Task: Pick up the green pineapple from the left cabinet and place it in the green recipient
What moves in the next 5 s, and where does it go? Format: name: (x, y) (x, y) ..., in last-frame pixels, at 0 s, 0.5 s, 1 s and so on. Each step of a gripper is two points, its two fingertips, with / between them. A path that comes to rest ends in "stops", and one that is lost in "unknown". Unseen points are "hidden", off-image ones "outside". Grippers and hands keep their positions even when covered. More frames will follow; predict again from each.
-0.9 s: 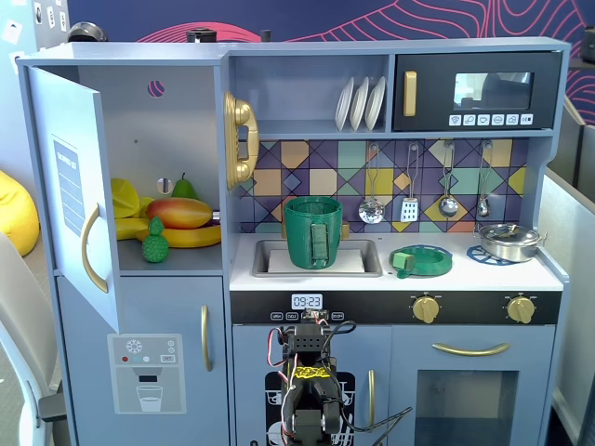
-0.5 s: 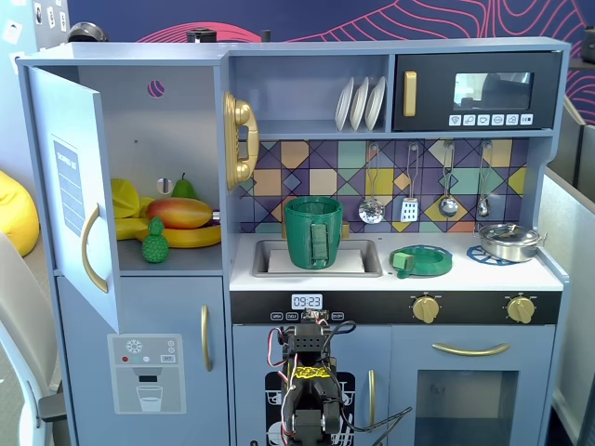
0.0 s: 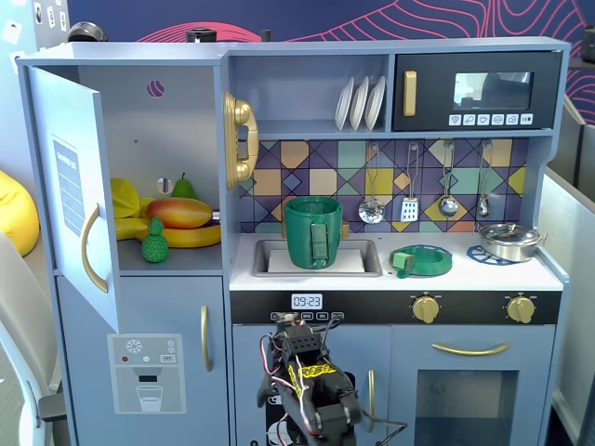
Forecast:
green toy pineapple: (155, 242) (155, 242) (155, 242) (155, 242) (155, 242) (155, 242) (156, 241) (158, 238) (180, 231) (255, 205) hidden
gripper: (294, 403)/(272, 405) (212, 305)/(188, 319) (184, 240)/(145, 256) (186, 233)/(145, 245) (178, 228)/(139, 240) (165, 228)/(127, 241) (161, 229)/(128, 241) (160, 225)/(152, 228) (174, 214)/(167, 220) (260, 191)/(251, 194) (328, 158)/(320, 158)

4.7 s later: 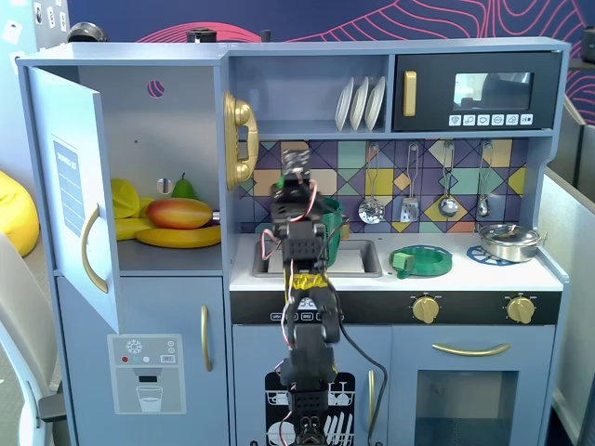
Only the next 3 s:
gripper: (297, 171)/(288, 172) (327, 162)/(319, 162) (322, 165)/(310, 165) (322, 164)/(286, 161) (315, 261)/(282, 260) (318, 386)/(297, 384) (321, 405)/(310, 404)

